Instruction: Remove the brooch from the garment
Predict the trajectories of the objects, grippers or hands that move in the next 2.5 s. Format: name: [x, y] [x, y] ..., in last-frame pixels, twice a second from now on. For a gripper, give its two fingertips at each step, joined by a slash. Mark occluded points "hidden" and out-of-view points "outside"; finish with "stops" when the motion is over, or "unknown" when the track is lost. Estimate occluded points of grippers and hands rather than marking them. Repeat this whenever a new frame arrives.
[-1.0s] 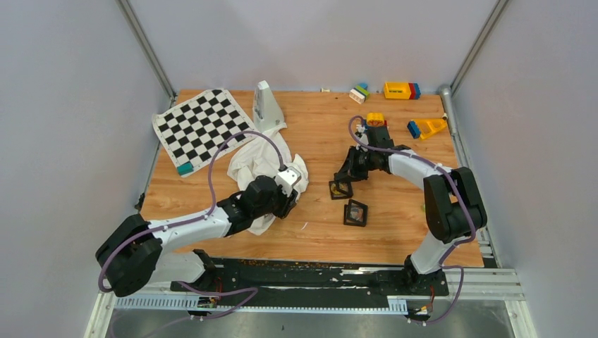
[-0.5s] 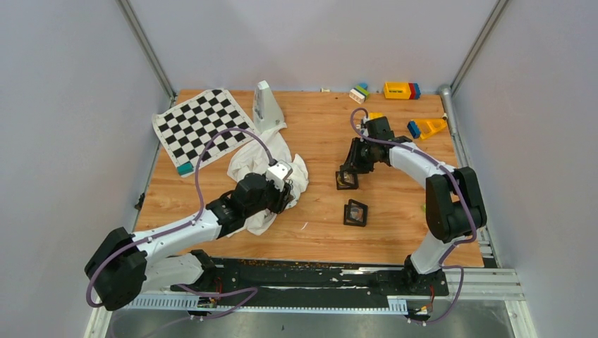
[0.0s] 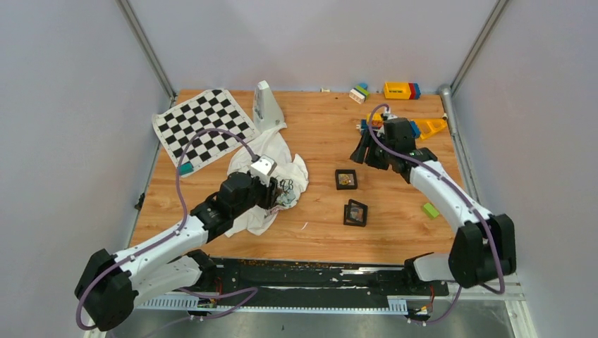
robot's left gripper: [272, 184]/[281, 189] [226, 167]/[240, 168] [207, 173]/[226, 174] [197, 162]/[216, 162] [197, 158]/[213, 158] [199, 165]/[216, 165]
robot's right gripper: [353, 157]/[367, 161] [371, 166]/[396, 170] [373, 168]/[401, 167] [385, 167]/[412, 169] [391, 164]/[417, 167] [390, 164]/[417, 166]

